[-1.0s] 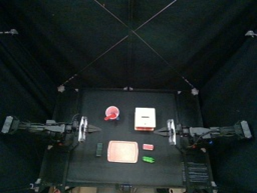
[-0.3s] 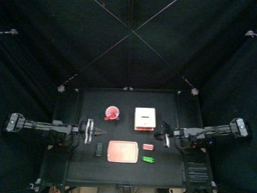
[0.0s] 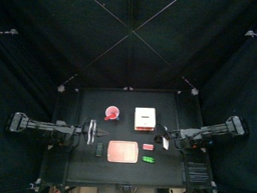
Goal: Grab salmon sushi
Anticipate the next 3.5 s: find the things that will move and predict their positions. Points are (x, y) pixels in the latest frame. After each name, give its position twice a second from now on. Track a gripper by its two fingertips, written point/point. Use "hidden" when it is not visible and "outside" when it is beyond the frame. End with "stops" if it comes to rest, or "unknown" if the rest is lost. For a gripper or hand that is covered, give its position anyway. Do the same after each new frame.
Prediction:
robot's right gripper: (152, 141)/(152, 141) (151, 147)/(151, 144) (150, 150)/(151, 142) (149, 152)/(150, 143) (147, 150)/(148, 142) stops

